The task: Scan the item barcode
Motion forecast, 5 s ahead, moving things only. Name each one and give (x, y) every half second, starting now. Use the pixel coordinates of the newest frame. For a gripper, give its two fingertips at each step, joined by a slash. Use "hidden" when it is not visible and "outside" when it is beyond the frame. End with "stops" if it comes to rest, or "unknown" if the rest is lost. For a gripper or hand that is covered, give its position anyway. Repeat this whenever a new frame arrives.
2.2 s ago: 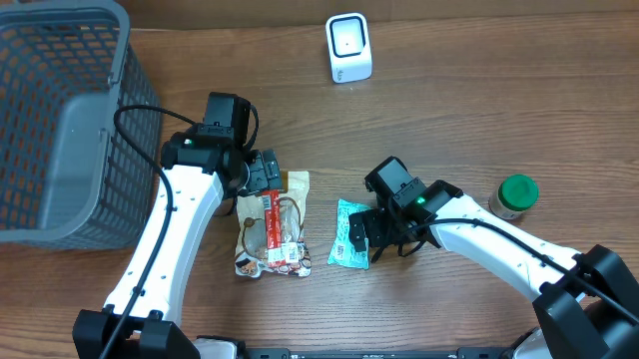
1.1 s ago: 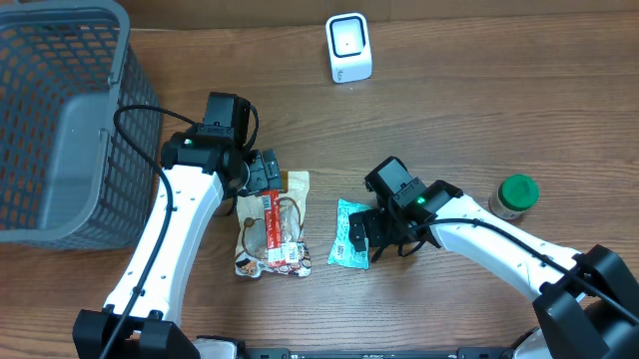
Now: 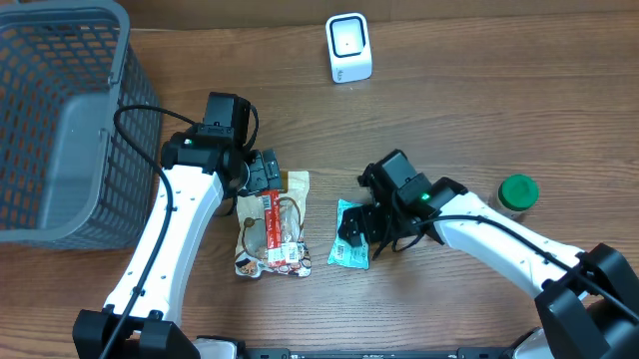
teal packet: (350, 234) (350, 234) (350, 234) (354, 230) (362, 221) (362, 220) (357, 227) stops
robot's left gripper: (221, 191)/(269, 178) (221, 191)/(269, 178) (251, 175)/(270, 169) (278, 203)/(303, 198) (305, 208)/(334, 207) (327, 226)/(333, 225) (338, 224)/(338, 224) (347, 229)/(347, 229) (350, 235)/(352, 235) (348, 229)/(352, 229) (328, 228)/(332, 228)
robot's right gripper: (342, 236)/(379, 229) (351, 215)/(385, 210) (358, 218)/(379, 216) (363, 220)/(373, 219) (378, 206)/(384, 207) (376, 208)/(388, 211) (366, 217)/(380, 219) (366, 218)/(380, 220) (365, 217)/(379, 218) stops

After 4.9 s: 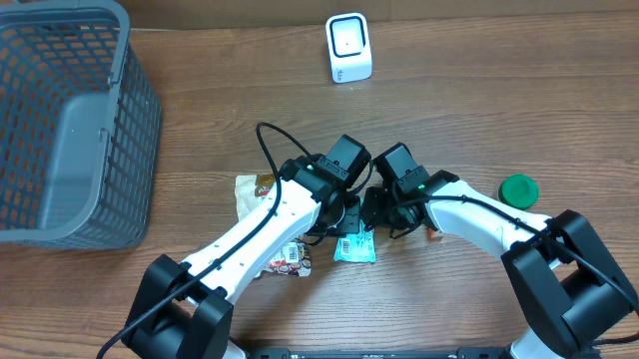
teal packet: (355, 229) (362, 220) (366, 220) (366, 219) (357, 223) (342, 230) stops
robot's left gripper: (337, 229)/(339, 229) (324, 225)/(333, 225) (335, 233)/(346, 232) (332, 236)/(352, 233) (321, 233)/(350, 228) (312, 233)/(335, 228) (315, 240)/(332, 237) (316, 240)/(332, 238) (314, 241)/(334, 238) (311, 242)/(337, 238) (289, 167)/(328, 160)
robot's right gripper: (364, 216)/(377, 218) (375, 207)/(387, 212) (372, 205)/(387, 211) (371, 206)/(390, 213) (369, 224)/(387, 229) (365, 221)/(386, 228) (359, 213)/(383, 222) (354, 221)/(373, 228) (357, 223)/(364, 226) (360, 225)/(362, 226) (363, 224)/(365, 224)

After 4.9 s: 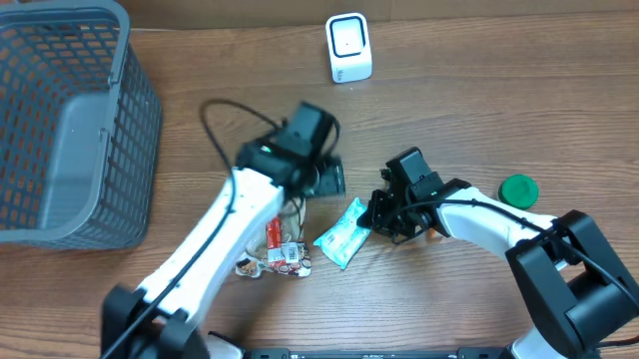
teal packet: (344, 233) (344, 225) (345, 226) (345, 227) (347, 214) (356, 145) (363, 61) (350, 32) (343, 13) (342, 8) (348, 18)
robot's left gripper: (299, 184)/(336, 178) (223, 155)/(273, 141) (200, 160)/(250, 141) stops
robot's right gripper: (363, 225)/(364, 225) (362, 216)/(364, 216) (364, 216)/(365, 216) (364, 216)/(365, 216) (362, 217)/(363, 217) (367, 161)/(369, 161) (381, 40)/(383, 39) (348, 18)/(349, 16) outside (341, 3)/(342, 1) (345, 22)/(346, 21)

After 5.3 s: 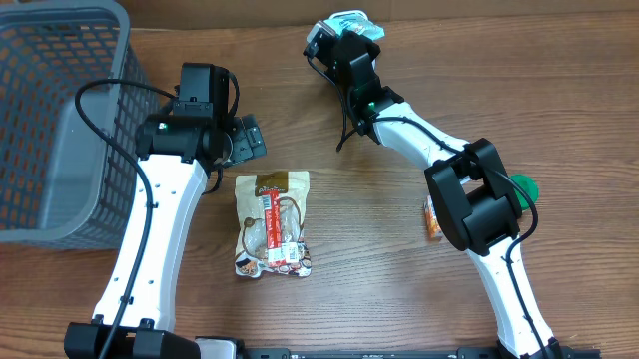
teal packet: (353, 26) (363, 18) (444, 36) (496, 141) (497, 167) (494, 181) (493, 186) (493, 186) hidden hidden hidden
jar with green lid: (513, 196) (513, 196) (513, 196) (515, 198) (522, 205) (527, 207) (529, 208) (529, 208) hidden hidden hidden
robot's right gripper: (347, 34)/(348, 33) (353, 4)/(354, 3) (462, 55)/(464, 54) (515, 122)/(517, 122) (503, 146)/(504, 146) (501, 164)/(520, 164) (489, 146)/(524, 149) (424, 176)/(470, 176) (419, 201)/(474, 199) (421, 212)/(473, 214) (404, 212)/(445, 214)

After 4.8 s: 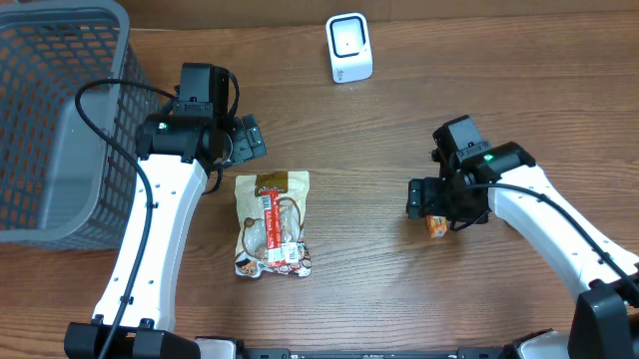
small orange packet: (435, 216) (406, 216) (400, 215) (400, 215) (400, 215) (398, 214) (392, 214) (402, 216) (409, 208) (412, 176) hidden
robot's right gripper: (409, 210)/(453, 213) (384, 222)/(420, 221) (404, 210)/(426, 214) (409, 207)/(424, 212) (410, 213)/(421, 217) (409, 215)/(409, 215) (401, 215)/(401, 215) (415, 213)/(415, 213) (421, 206)/(421, 206) (425, 174)/(425, 174) (430, 60)/(430, 60)

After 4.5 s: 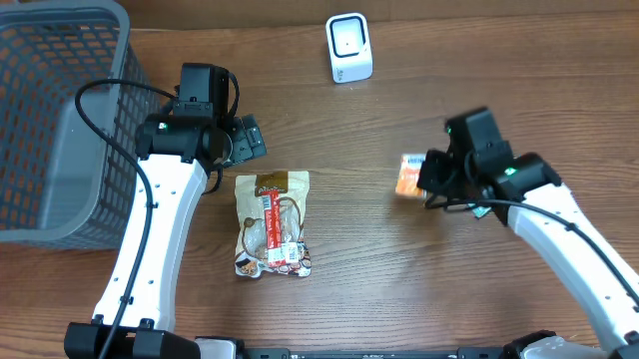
small orange packet: (412, 176) hidden hidden (352, 23) (352, 29) (353, 35) (352, 29) (368, 41) (428, 141) (463, 202) (460, 203)
robot's right gripper: (425, 174)/(425, 174) (430, 60)/(430, 60) (377, 7)/(377, 7) (359, 26)/(359, 26) (354, 30)/(354, 29) (355, 31)/(356, 31) (359, 29)/(359, 29) (376, 12)/(376, 12) (471, 156)/(472, 156) (475, 188)/(507, 190) (455, 157)/(503, 166)

